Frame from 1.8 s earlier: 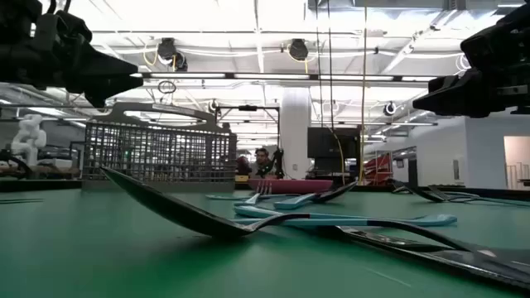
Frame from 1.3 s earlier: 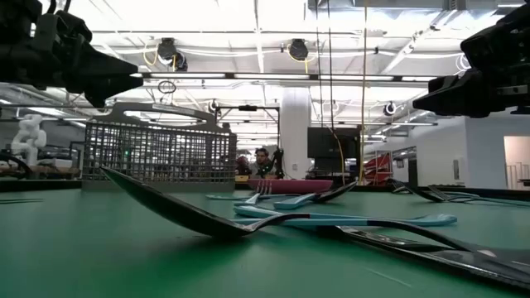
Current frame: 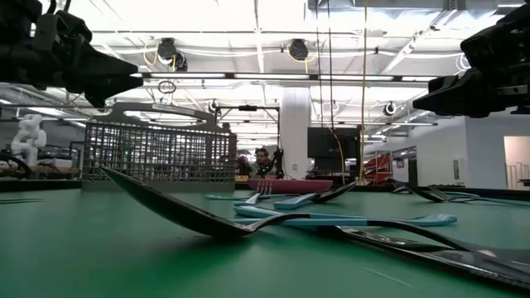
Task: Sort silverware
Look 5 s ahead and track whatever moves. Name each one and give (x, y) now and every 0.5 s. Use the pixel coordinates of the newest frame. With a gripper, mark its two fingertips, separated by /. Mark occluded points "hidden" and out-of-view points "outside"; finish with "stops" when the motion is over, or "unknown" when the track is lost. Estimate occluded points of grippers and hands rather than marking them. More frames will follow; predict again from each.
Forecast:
robot's left gripper: (143, 84)/(137, 73) (143, 84)/(137, 73) (143, 84)/(137, 74) (143, 84)/(137, 74) (144, 70)/(138, 58) (144, 73)/(136, 61) (165, 71)/(157, 58) (197, 54)/(191, 40) (230, 108)/(236, 98) (254, 114)/(270, 103) (256, 133)/(269, 127)
robot's right gripper: (415, 105)/(415, 105) (415, 105)/(415, 105) (415, 105)/(415, 105) (415, 104)/(415, 104) (410, 66)/(410, 66) (411, 45)/(411, 45) (405, 52)/(405, 52) (403, 54)/(403, 55) (398, 34)/(393, 45) (393, 44)/(389, 53) (374, 63)/(371, 70)

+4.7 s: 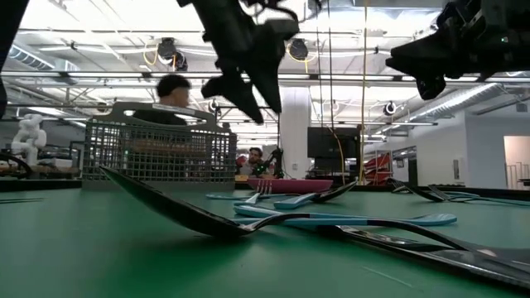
blue-handled fork: (257, 195) (257, 195) (257, 195) (257, 195) (257, 195) (257, 195) (257, 195) (257, 195) (259, 191) (264, 184) (261, 107)
robot's left gripper: (261, 126)/(277, 117) (253, 132)/(266, 127) (257, 155)/(277, 149) (252, 173)/(271, 169) (248, 184)/(269, 182) (247, 194)/(268, 192) (247, 196)/(267, 196) (248, 199)/(265, 199) (255, 200)/(259, 200) (258, 185)/(261, 185) (260, 109)/(262, 109)
robot's right gripper: (389, 54)/(385, 62) (357, 69)/(355, 75) (355, 106)/(354, 110) (360, 103)/(357, 106) (347, 91)/(344, 94) stops

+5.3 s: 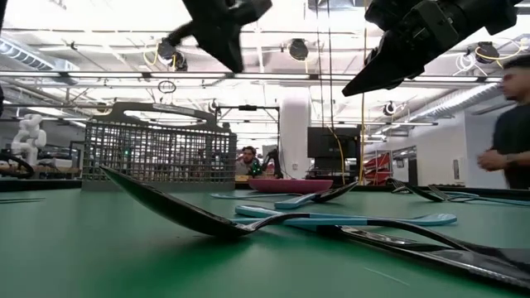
blue-handled fork: (231, 74) (189, 50) (162, 61) (143, 70) (138, 84) (138, 101) (141, 118) (140, 137) (140, 155) stops
robot's left gripper: (238, 70)/(240, 70) (192, 45)/(193, 45) (158, 55)/(160, 55) (143, 70)/(145, 70) (135, 84)/(136, 84) (142, 99)/(143, 99) (141, 111)/(144, 111) (139, 114)/(146, 114) (140, 107)/(149, 108) (168, 69)/(175, 72) (164, 97)/(161, 94)
robot's right gripper: (345, 89)/(343, 93) (344, 87)/(342, 91) (340, 80)/(338, 85) (331, 71)/(330, 77) (330, 75)/(329, 79) stops

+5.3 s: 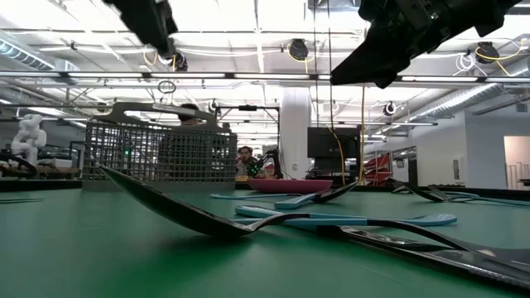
robot's left gripper: (169, 53)/(162, 43) (238, 39)/(236, 32) (299, 82)/(299, 77) (289, 84)/(281, 75) (306, 61)/(300, 49) (338, 4)/outside (367, 96)/(358, 85) (405, 72)/(406, 60) (384, 183)/(378, 189) (372, 189)/(364, 197) (371, 192)/(365, 200)
robot's right gripper: (332, 74)/(331, 80) (380, 88)/(378, 94) (400, 79)/(399, 83) (393, 78)/(392, 82) (411, 96)/(411, 100) (408, 95)/(408, 98) (407, 94)/(408, 98) (417, 112)/(416, 115) (407, 106)/(407, 108) stops

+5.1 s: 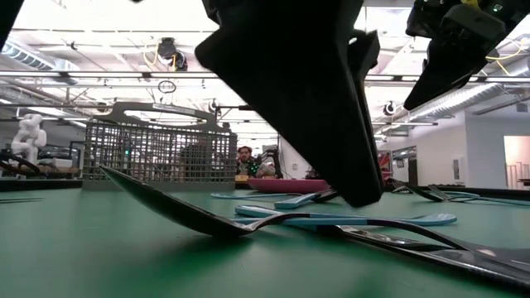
blue-handled fork: (384, 228) (384, 230) (384, 231) (378, 214) (387, 186) (420, 148) (446, 70) (363, 73) (321, 168) (328, 191) (344, 192)
blue-handled spoon: (277, 214) (277, 217) (277, 218) (283, 208) (274, 201) (250, 206) stops
blue-handled knife: (393, 247) (393, 251) (393, 252) (390, 244) (388, 236) stops
robot's left gripper: (371, 199)/(365, 208) (366, 226)/(359, 238) (363, 234)/(357, 244) (367, 228)/(366, 229) (411, 177)/(411, 177) (496, 133)/(496, 133) outside (365, 7)/(365, 7) (275, 26)/(275, 26) (278, 34)/(278, 34) (288, 84)/(288, 84)
robot's right gripper: (407, 105)/(406, 108) (407, 105)/(406, 108) (407, 105)/(406, 108) (407, 105)/(406, 108) (407, 105)/(406, 108) (412, 106)/(410, 110) (425, 109)/(422, 112) (427, 110)/(425, 114) (423, 109)/(421, 112) stops

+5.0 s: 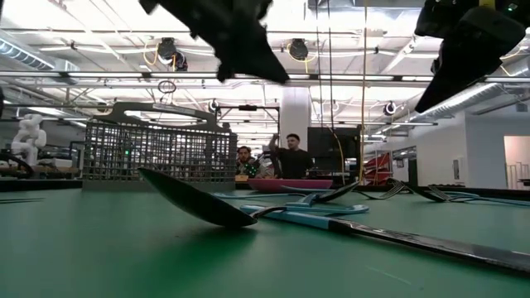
blue-handled fork: (344, 192) (344, 192) (344, 192) (344, 192) (344, 192) (344, 192) (345, 175) (346, 153) (348, 131) (326, 75) (277, 43)
robot's left gripper: (288, 84)/(288, 84) (317, 134)/(318, 134) (325, 144)/(330, 142) (342, 175)/(348, 174) (346, 184)/(352, 185) (342, 195)/(348, 197) (346, 195)/(347, 195) (348, 185)/(349, 185) (348, 124)/(348, 124) (335, 72)/(335, 71) (282, 41)/(283, 41)

